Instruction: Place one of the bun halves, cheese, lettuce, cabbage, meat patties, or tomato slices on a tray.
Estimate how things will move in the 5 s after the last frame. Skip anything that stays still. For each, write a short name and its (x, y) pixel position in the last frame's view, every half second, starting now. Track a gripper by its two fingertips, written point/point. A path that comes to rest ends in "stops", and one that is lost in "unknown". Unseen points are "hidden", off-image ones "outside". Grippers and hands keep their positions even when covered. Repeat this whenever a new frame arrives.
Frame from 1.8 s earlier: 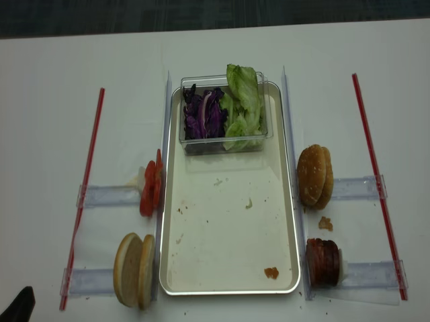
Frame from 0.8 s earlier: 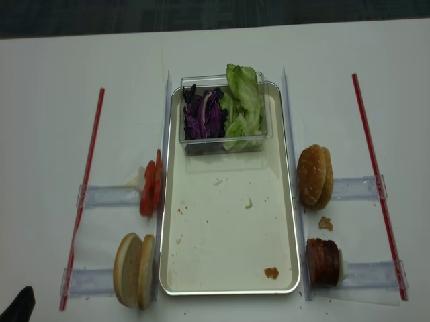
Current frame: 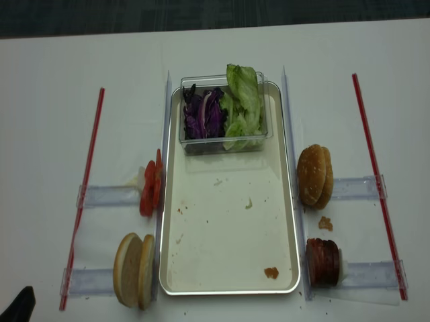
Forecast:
robot's left gripper: outside outside/(13, 286) outside/(16, 282) outside/(29, 258) (11, 246)/(46, 247) (18, 241)/(53, 241) (51, 246)/(83, 247) (99, 269)/(126, 273) (129, 259)/(154, 262) (133, 257)/(158, 261) (135, 257)/(158, 261)

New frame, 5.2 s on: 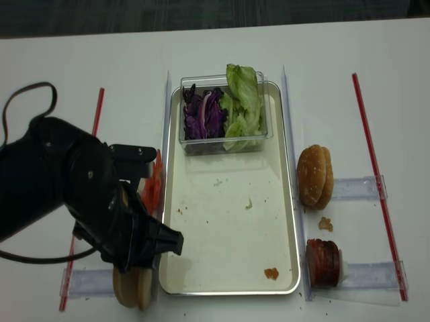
plain bun half: (146, 272) (142, 271) (142, 269) (147, 254) (165, 231) (190, 217) (213, 210) (220, 215) (227, 221) (229, 224) (229, 226)
robot's left gripper: (136, 257)/(156, 260) (139, 256)/(147, 258) (140, 256)/(147, 257) (140, 243)/(147, 244) (168, 217)/(175, 218) (201, 218)/(207, 218) (223, 208)/(228, 207) (239, 217)/(243, 215) (241, 220)/(245, 218) (241, 218)/(245, 216) (237, 226)/(247, 220)

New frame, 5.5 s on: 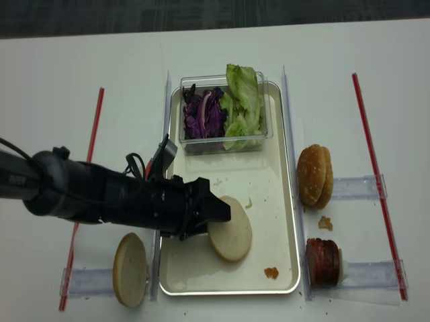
plain bun half: (230, 229) (233, 234) stops
robot's left gripper: (238, 229)/(252, 222) (226, 230)/(241, 225) (213, 211)/(229, 209) (184, 175)/(204, 178) (155, 165)/(176, 168) (116, 155)/(138, 159) (59, 145)/(82, 148) (48, 164)/(71, 166) (31, 182)/(56, 184) (20, 226)/(46, 229) (11, 273)/(38, 276)

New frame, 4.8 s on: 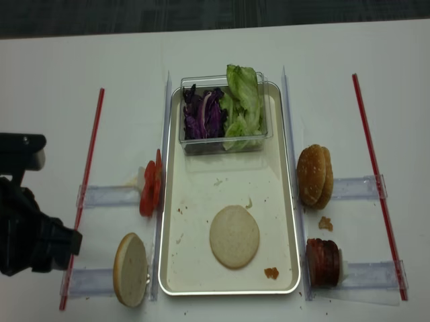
robot's left gripper: (15, 253)/(42, 255) (8, 288)/(35, 290) (1, 284)/(29, 287) outside/(22, 284) outside/(8, 285) outside/(5, 290) outside/(9, 291) outside/(5, 293) outside outside outside

